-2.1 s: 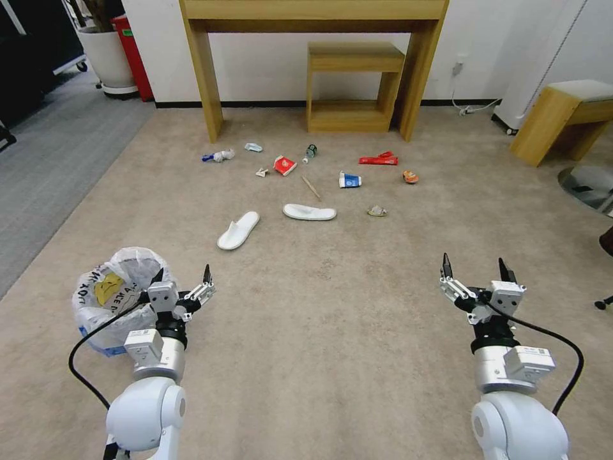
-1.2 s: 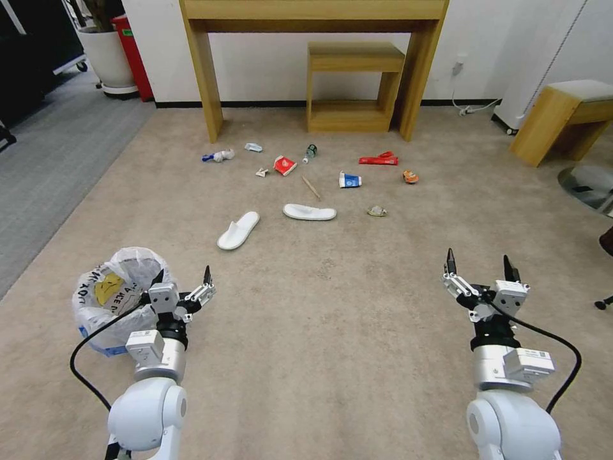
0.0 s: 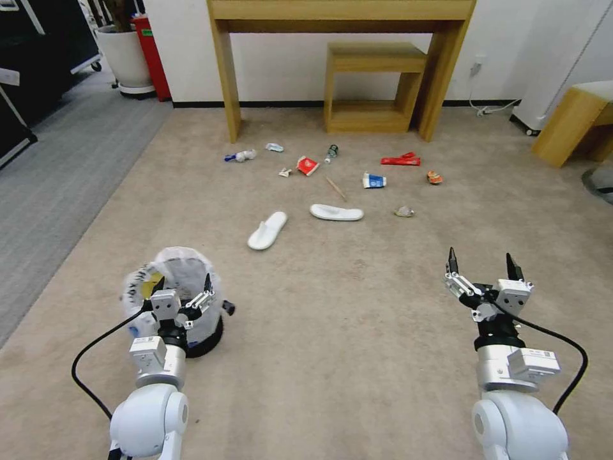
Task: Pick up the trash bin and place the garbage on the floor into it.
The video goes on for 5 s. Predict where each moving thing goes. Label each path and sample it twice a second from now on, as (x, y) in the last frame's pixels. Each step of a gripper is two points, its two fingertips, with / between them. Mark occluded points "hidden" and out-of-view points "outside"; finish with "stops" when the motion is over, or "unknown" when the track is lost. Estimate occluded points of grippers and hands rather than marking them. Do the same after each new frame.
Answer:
trash bin with white liner: (174, 302) (248, 302) (247, 309) (246, 316) (243, 337) (241, 348) stops
white slipper: (267, 231) (311, 231) (313, 234) (314, 238) (315, 249) (315, 254) stops
robot's left gripper: (166, 282)/(211, 278) (158, 283)/(204, 278) (158, 285)/(204, 279) (159, 286)/(204, 281) (161, 288)/(206, 283) (167, 288)/(211, 283) (170, 289)/(214, 284) (172, 291)/(216, 286) (181, 296)/(222, 291) (182, 337)/(222, 329) (183, 351)/(221, 342)

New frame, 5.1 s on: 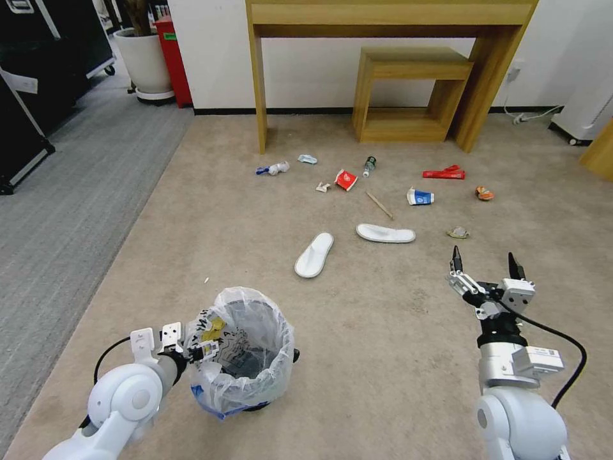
white slipper: (314, 255) (314, 255) (314, 255) (314, 255) (314, 255) (314, 255) (314, 255) (314, 255) (315, 261) (315, 267) (314, 276)
robot's left gripper: (182, 352)/(220, 344) (184, 354)/(215, 348) (196, 356)/(204, 355) (203, 355)/(203, 355) (201, 345)/(201, 345) (198, 337)/(199, 337) (196, 340)/(196, 340) stops

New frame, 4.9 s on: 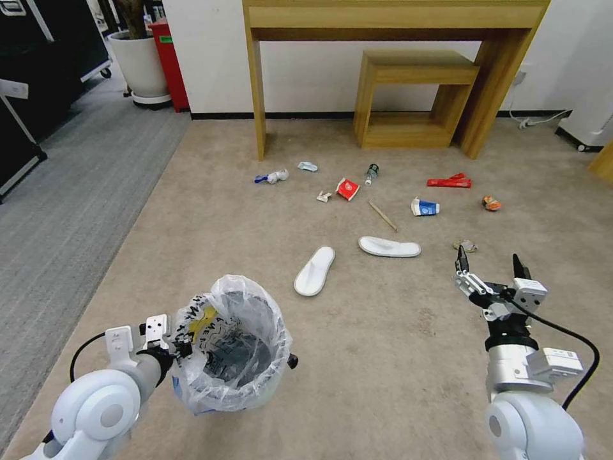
white slipper: (314, 271) (314, 294) (315, 324) (315, 324) (318, 324) (321, 325) (322, 334) (323, 344) (324, 351) stops
robot's right gripper: (515, 257)/(461, 249) (511, 258)/(458, 249) (510, 257)/(458, 248) (511, 256)/(458, 247) (510, 256)/(457, 247) (507, 256)/(455, 247) (507, 256)/(455, 248) (508, 254)/(456, 245) (496, 264)/(449, 252) (427, 332)/(392, 314) (387, 341)/(353, 330)

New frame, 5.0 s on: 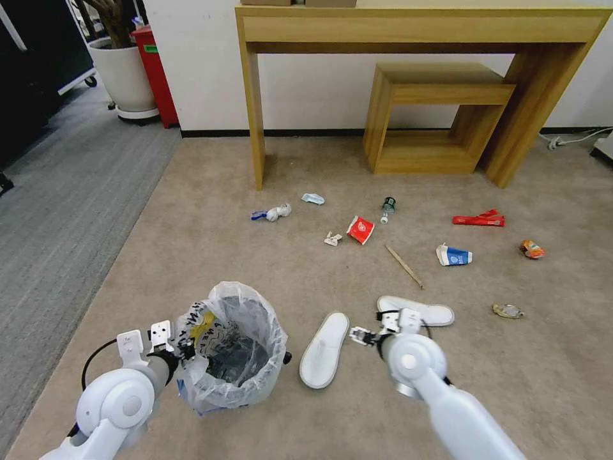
trash bin with white liner: (231, 348) (231, 347) (231, 346) (230, 346) (230, 347) (230, 345) (231, 345) (233, 342) (235, 339) stops
white slipper: (324, 351) (324, 351) (324, 351) (324, 351) (324, 351) (328, 350) (333, 334) (326, 233) (262, 200) (217, 260) (200, 300)
robot's right gripper: (387, 341)/(353, 330) (366, 355)/(333, 346) (350, 357)/(317, 352) (341, 352)/(309, 350) (334, 357)/(314, 356) (329, 358)/(327, 358) (336, 332)/(336, 332) (321, 244)/(321, 245) (267, 231)/(267, 231) (224, 286)/(224, 287) (215, 318)/(215, 318)

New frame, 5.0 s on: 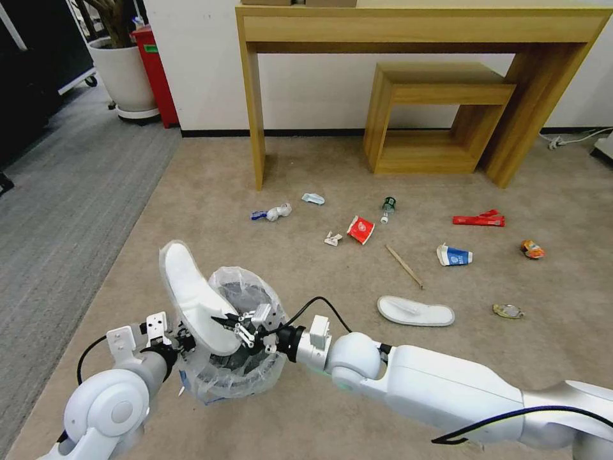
white slipper: (200, 300) (207, 311) (216, 324) (228, 344) (226, 344) stops
robot's right gripper: (215, 318)/(215, 318) (220, 318)/(217, 323) (236, 304)/(221, 331) (267, 245)/(235, 274) (378, 204)/(340, 211) (467, 223)/(422, 223) (493, 241)/(445, 238) (491, 247)/(443, 245) (489, 245)/(441, 244) (484, 244)/(437, 244) (479, 243)/(433, 243)

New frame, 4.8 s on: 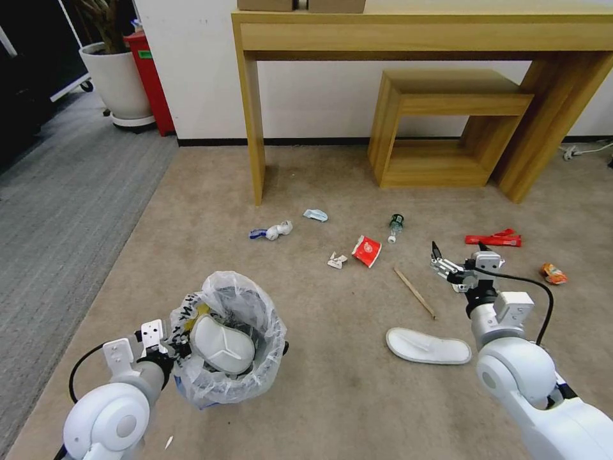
robot's right gripper: (480, 244)/(433, 243) (477, 243)/(431, 243) (474, 243)/(429, 243) (471, 242)/(426, 242) (458, 274)/(418, 263) (478, 337)/(442, 311) (477, 397)/(445, 362) (455, 408)/(429, 372) (452, 417)/(426, 382) (447, 410)/(423, 380) (441, 405)/(422, 383)

